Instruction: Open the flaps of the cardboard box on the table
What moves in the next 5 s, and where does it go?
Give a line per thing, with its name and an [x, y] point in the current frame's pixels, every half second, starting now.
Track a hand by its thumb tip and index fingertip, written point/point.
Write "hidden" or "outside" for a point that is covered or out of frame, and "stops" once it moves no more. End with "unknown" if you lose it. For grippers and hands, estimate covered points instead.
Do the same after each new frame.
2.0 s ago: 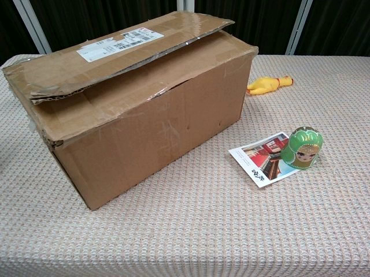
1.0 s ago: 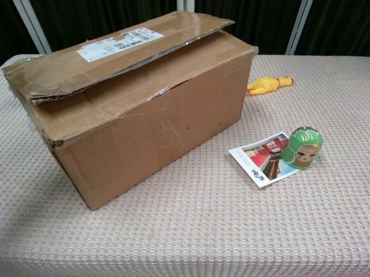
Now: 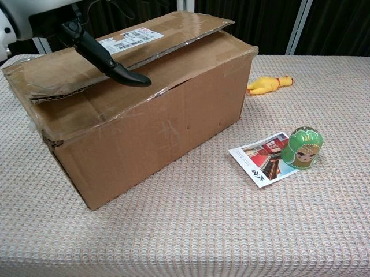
left robot hand: [149, 83]/[165, 5] [135, 88]/[156, 8] [127, 82]/[148, 5] [113, 50]/[124, 0] [66, 9]/[81, 0] outside outside outside outside outside outside
right robot hand: outside outside outside outside outside outside outside outside outside [94, 46]/[58, 30] [86, 45]/[59, 36]

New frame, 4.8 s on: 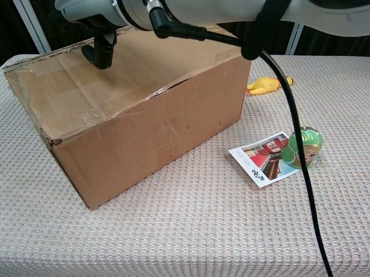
brown cardboard box: [132, 102] [132, 102] [132, 104] [133, 104] [133, 104] [135, 107] [138, 112] [138, 112] [138, 112] [140, 111] [144, 109]
right robot hand: [84, 49]/[54, 32] [87, 38]/[67, 42] [81, 33]/[62, 42] [95, 0]/[83, 1] outside outside [238, 13]/[218, 0] [199, 21]/[167, 23] [160, 55]/[122, 65] [171, 50]/[141, 57] [180, 23]/[151, 23]

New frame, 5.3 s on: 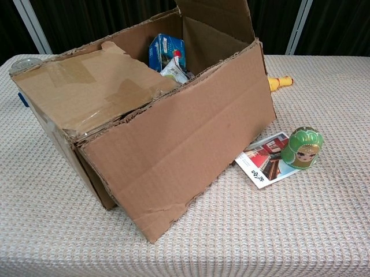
brown cardboard box: [144, 109] [144, 109] [144, 109] [144, 109] [144, 109] [144, 109] [143, 109] [140, 111] [137, 112] stops
left robot hand: outside outside outside outside [56, 68]/[82, 18] [120, 80]/[151, 50] [136, 57]/[151, 61] [126, 34]/[139, 51] [117, 13]/[132, 29] outside outside

